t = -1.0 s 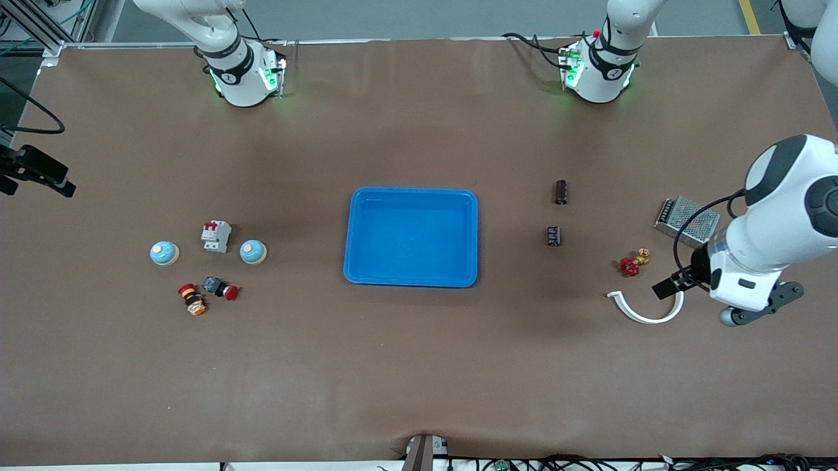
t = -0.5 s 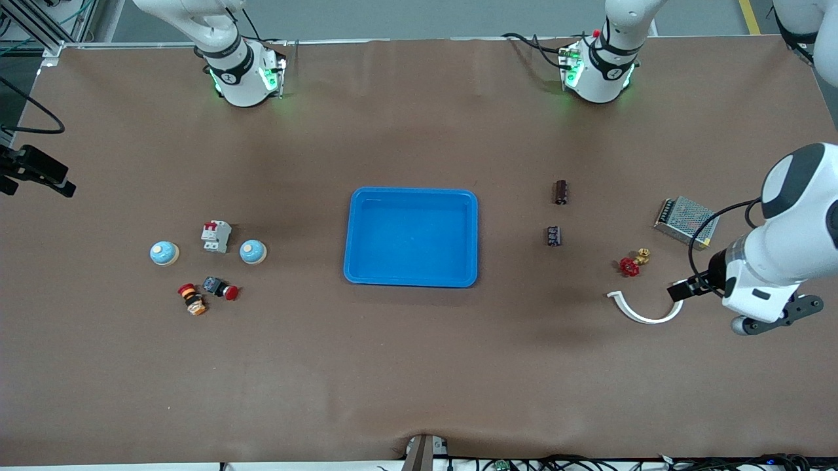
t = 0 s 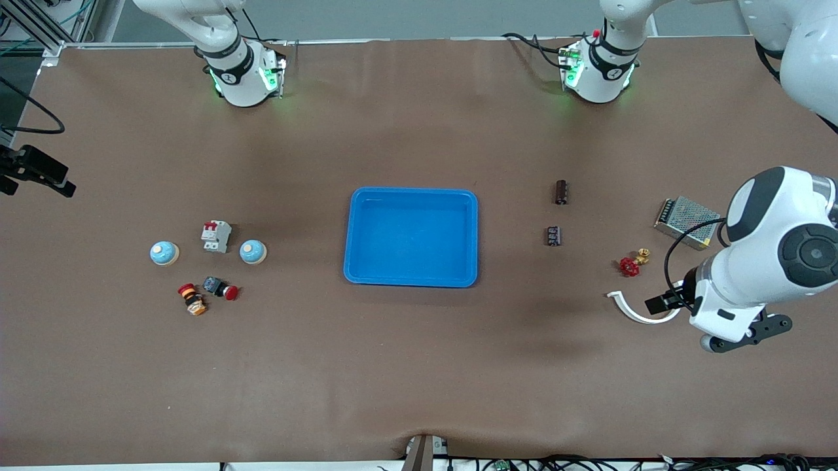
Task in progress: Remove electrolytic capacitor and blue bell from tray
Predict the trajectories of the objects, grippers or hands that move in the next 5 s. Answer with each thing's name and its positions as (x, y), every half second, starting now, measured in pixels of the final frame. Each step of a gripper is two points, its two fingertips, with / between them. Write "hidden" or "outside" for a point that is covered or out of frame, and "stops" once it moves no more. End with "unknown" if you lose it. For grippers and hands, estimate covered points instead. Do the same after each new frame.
robot's left gripper: (656, 306)/(699, 290) (689, 297)/(734, 282) (724, 269)/(775, 258) (708, 248)/(761, 243) (702, 238)/(757, 235) (707, 215)/(764, 213) (710, 192)/(767, 191) (713, 180)/(769, 179) (715, 182)/(771, 182) (715, 190)/(772, 191) (725, 190)/(783, 190)

